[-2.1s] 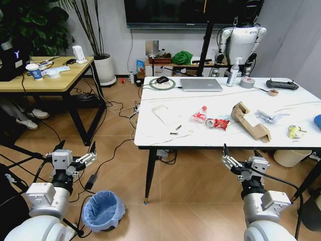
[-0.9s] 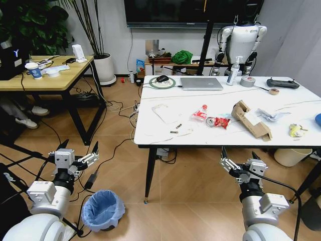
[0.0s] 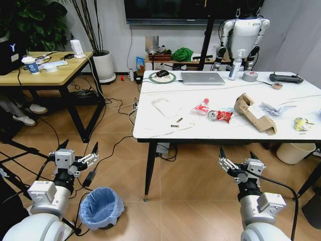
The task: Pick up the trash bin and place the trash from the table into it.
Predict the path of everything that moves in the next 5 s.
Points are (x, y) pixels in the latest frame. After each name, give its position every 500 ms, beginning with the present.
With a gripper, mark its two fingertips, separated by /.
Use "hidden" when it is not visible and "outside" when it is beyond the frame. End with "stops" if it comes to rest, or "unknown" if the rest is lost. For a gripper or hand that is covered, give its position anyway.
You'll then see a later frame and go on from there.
trash bin with blue liner: (102, 208) (101, 207) (100, 206) (99, 205) (98, 204) (97, 203) (96, 201) (95, 200) (94, 198) (93, 197) (92, 195)
small black and gold battery: (180, 120) (180, 116) (181, 113) (181, 109) (181, 106) (182, 102) (183, 98) (183, 94) (184, 89) (184, 84) (185, 79)

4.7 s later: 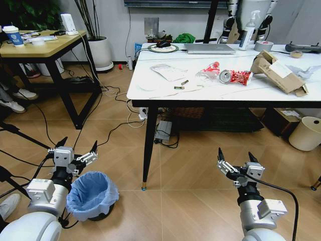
trash bin with blue liner: (92, 196) (91, 195) (90, 193) (89, 192) stops
small black and gold battery: (185, 82) (186, 77) (186, 73) (187, 67) stops
robot's left gripper: (69, 139)/(96, 142) (69, 139)/(96, 141) (70, 141)/(96, 144) (70, 141)/(96, 144) (63, 152)/(86, 154) (57, 164)/(78, 166) (51, 177)/(70, 179) (55, 181)/(74, 182) (61, 183)/(79, 182) (63, 183)/(80, 182) (66, 185)/(74, 184)
robot's right gripper: (246, 153)/(221, 150) (247, 153)/(221, 150) (246, 154)/(221, 150) (247, 154)/(222, 151) (249, 155)/(224, 150) (247, 153)/(224, 147) (242, 153)/(219, 148) (236, 152)/(214, 148) stops

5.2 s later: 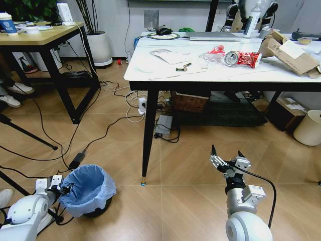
trash bin with blue liner: (88, 191) (90, 191) (96, 185) (105, 174) (113, 171) (117, 170) (121, 170) (126, 173) (134, 181) (144, 193) (147, 198)
small black and gold battery: (188, 65) (188, 65) (188, 65) (188, 65) (188, 65) (187, 65) (187, 66) (187, 68) (186, 74) (185, 80) (184, 85)
robot's left gripper: (69, 185)/(73, 184) (71, 186)/(72, 186) (78, 177)/(78, 177) (84, 168)/(85, 168) (90, 162)/(90, 162) (92, 163)/(92, 163) (94, 170)/(94, 170) (98, 164)/(98, 164) (106, 172)/(106, 172) (118, 186)/(118, 186) (126, 193)/(126, 193)
robot's right gripper: (237, 152)/(214, 147) (239, 153)/(216, 148) (245, 157)/(221, 152) (252, 158)/(226, 153) (250, 159)/(225, 153) (256, 155)/(230, 148) (256, 152)/(230, 146) (255, 152)/(229, 146) (255, 151)/(230, 145) (258, 152)/(232, 146) (260, 153)/(233, 147)

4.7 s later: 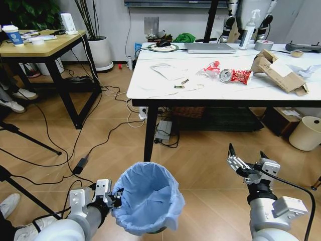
trash bin with blue liner: (148, 198) (146, 198) (143, 196) (139, 193) stops
small black and gold battery: (185, 82) (184, 86) (184, 91) (183, 95) (182, 100) (182, 104) (181, 107) (181, 111) (180, 114) (180, 118) (179, 121)
robot's left gripper: (120, 189)/(120, 189) (124, 191)/(124, 191) (116, 185)/(116, 185) (115, 184)/(115, 184) (113, 179)/(113, 179) (115, 182)/(115, 182) stops

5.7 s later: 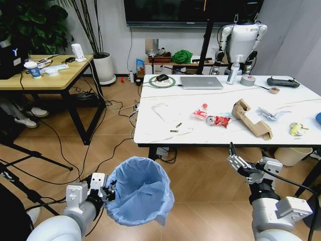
trash bin with blue liner: (139, 191) (138, 192) (138, 191) (138, 191) (137, 191) (137, 190) (138, 188) (138, 186) stops
robot's right gripper: (259, 151)/(233, 145) (247, 140)/(224, 137) (233, 128)/(213, 127) (215, 115)/(198, 111) (197, 111)/(180, 108) (180, 120)/(163, 117) (186, 124)/(172, 122) (183, 126)/(171, 124) (185, 126)/(176, 125) stops

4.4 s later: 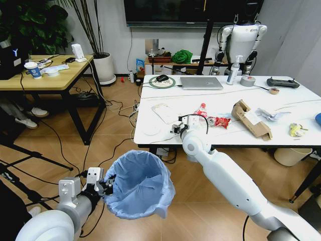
trash bin with blue liner: (139, 184) (139, 185) (139, 185) (139, 184) (138, 181) (136, 177) (136, 175) (136, 177) (138, 180) (140, 181) (141, 183)
small black and gold battery: hidden hidden hidden hidden hidden hidden (147, 123) (145, 156) (152, 190) (153, 191) (154, 192)
robot's left gripper: (115, 176)/(115, 176) (115, 176)/(115, 176) (115, 176)/(115, 176) (115, 176)/(115, 176) (115, 174)/(115, 174) (114, 168)/(114, 168) (109, 170)/(110, 170) (111, 171)/(112, 171) (114, 173)/(114, 173) (115, 174)/(116, 174) (116, 176)/(117, 176)
robot's right gripper: (184, 126)/(175, 126) (183, 126)/(176, 126) (182, 127)/(176, 127) (179, 127)/(179, 127) (178, 122)/(178, 122) (166, 110)/(166, 110) (144, 129)/(144, 129) (152, 155)/(152, 156) (168, 146)/(157, 152) (193, 128)/(176, 133) (185, 128)/(170, 132)

